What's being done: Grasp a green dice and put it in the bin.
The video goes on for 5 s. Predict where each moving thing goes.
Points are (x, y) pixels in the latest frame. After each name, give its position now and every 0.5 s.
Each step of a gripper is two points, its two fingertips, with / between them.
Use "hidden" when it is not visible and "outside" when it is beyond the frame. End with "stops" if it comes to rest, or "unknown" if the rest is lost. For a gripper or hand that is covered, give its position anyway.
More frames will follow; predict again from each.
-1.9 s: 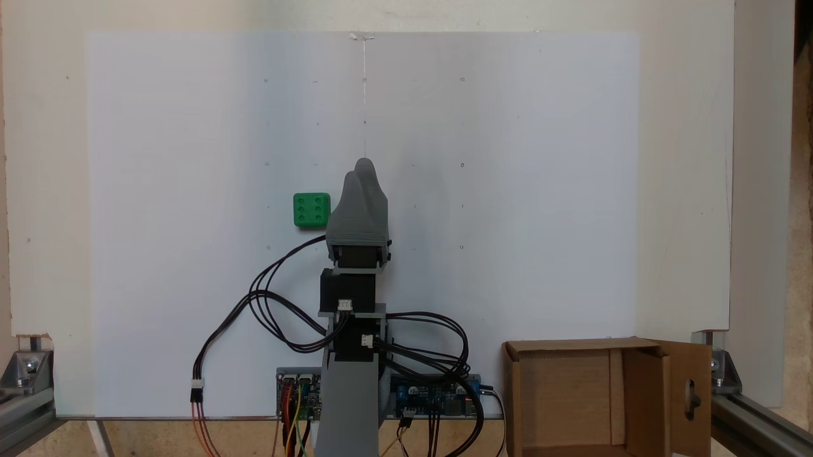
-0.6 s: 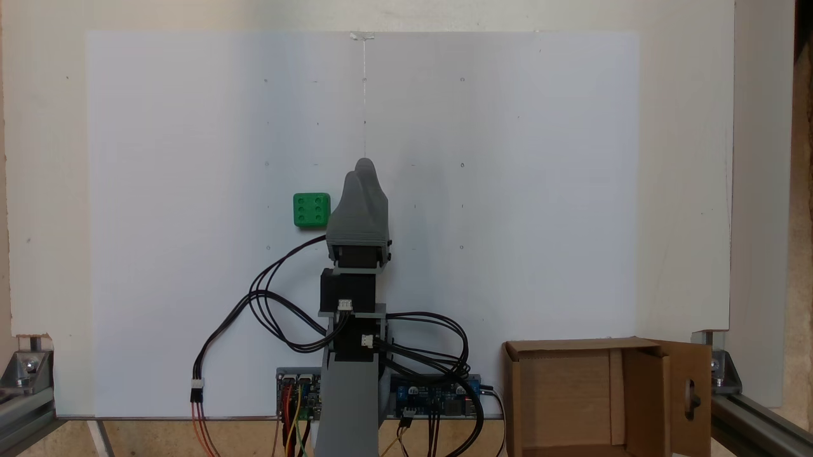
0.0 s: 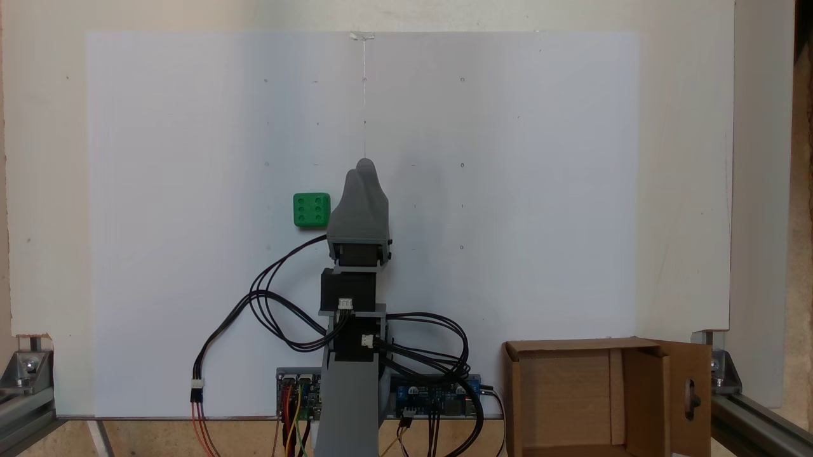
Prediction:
gripper: (356, 184)/(362, 174) (363, 139)/(366, 165) (354, 144)/(353, 188) (317, 183)/(315, 234) (299, 172)/(298, 225) (300, 172)/(299, 224) (299, 167)/(297, 219) (304, 163)/(302, 212) (305, 171)/(304, 221) (308, 170)/(307, 219) (313, 172)/(311, 219)

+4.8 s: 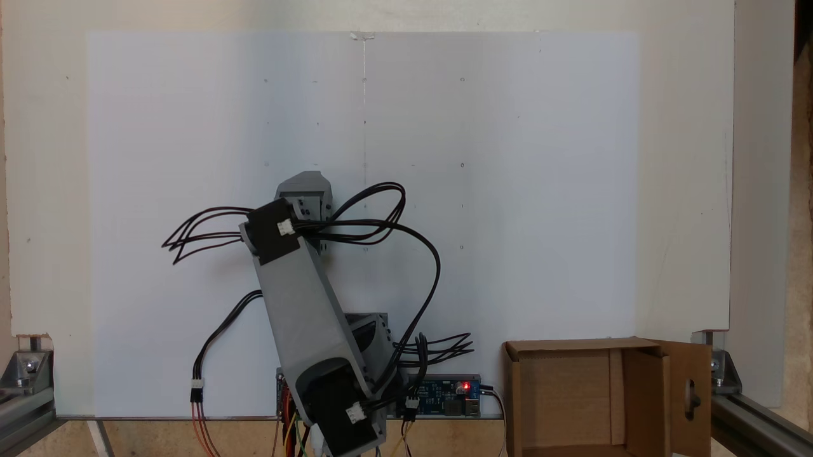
green dice: hidden hidden hidden hidden hidden hidden hidden (498, 258) (563, 386) (579, 404) (578, 391)
gripper: (311, 170)/(309, 218) (316, 174)/(312, 220) (314, 169)/(311, 215) (318, 167)/(314, 212) (317, 188)/(314, 211) (330, 174)/(324, 198) (357, 175)/(344, 201) (522, 235)/(497, 250) (606, 378)/(576, 378) (619, 411)/(591, 410) (669, 416)/(612, 412)

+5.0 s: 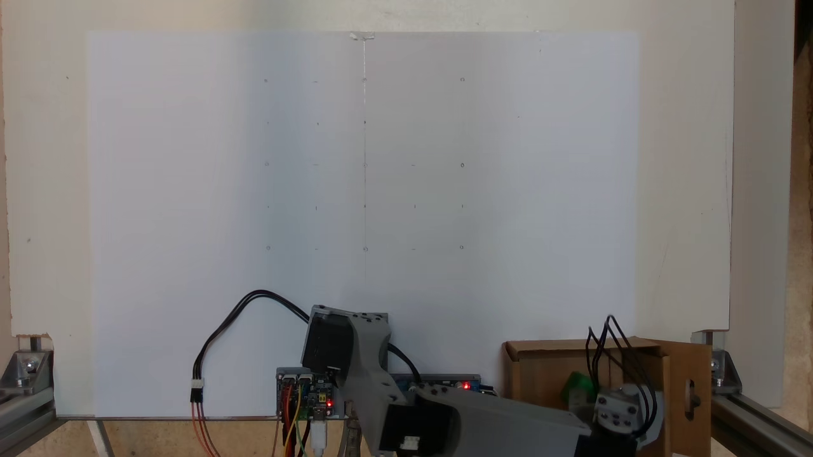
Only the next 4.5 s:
gripper: (669, 416)/(612, 412) (716, 208)/(654, 226) (411, 56)/(404, 104) (335, 91)/(344, 119) (348, 101)/(355, 120) (348, 126)/(355, 123) (348, 144)/(355, 132) (353, 163)/(359, 156) (354, 178)/(360, 168) (354, 186)/(360, 174)

